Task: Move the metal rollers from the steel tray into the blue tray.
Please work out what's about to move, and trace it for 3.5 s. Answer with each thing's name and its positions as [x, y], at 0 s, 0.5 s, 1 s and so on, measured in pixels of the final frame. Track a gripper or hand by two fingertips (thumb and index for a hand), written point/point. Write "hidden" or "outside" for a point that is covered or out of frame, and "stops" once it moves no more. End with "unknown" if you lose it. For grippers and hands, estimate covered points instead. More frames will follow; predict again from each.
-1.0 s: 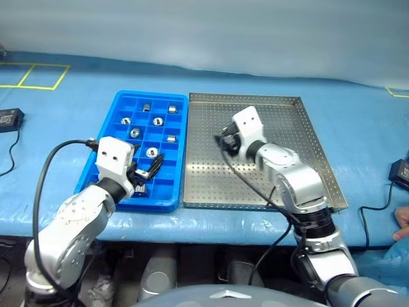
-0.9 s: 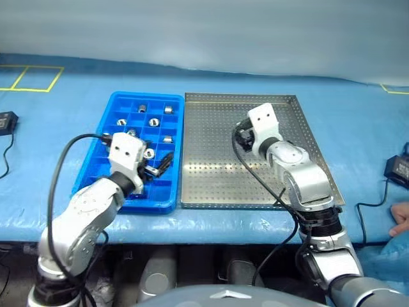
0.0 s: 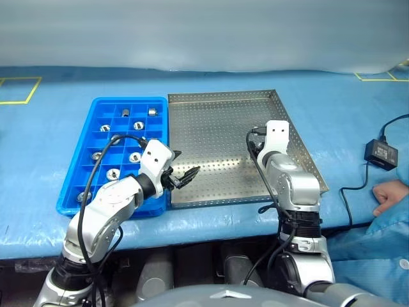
metal roller: [254, 157] [255, 151] [240, 145] [170, 152] [159, 169] [157, 173] [153, 175] [150, 175]
left gripper: [181, 152]/[200, 167] [180, 155]/[198, 169] [166, 157]/[186, 170] [116, 156]/[141, 164] [119, 158]/[145, 165] [143, 147]/[166, 156] [152, 143]/[175, 153] [152, 145]/[176, 154]
right gripper: [251, 147]/[264, 145] [251, 148]/[263, 146] [234, 146]/[246, 144] [163, 158]/[174, 148] [153, 168]/[166, 156] [194, 155]/[212, 141] [220, 150]/[240, 137] [220, 148]/[242, 134]
human hand: [374, 214]/[382, 202] [373, 212]/[381, 201] [372, 211]/[380, 199] [375, 214]/[382, 203] [381, 222]/[389, 211] [380, 217]/[389, 207] outside outside

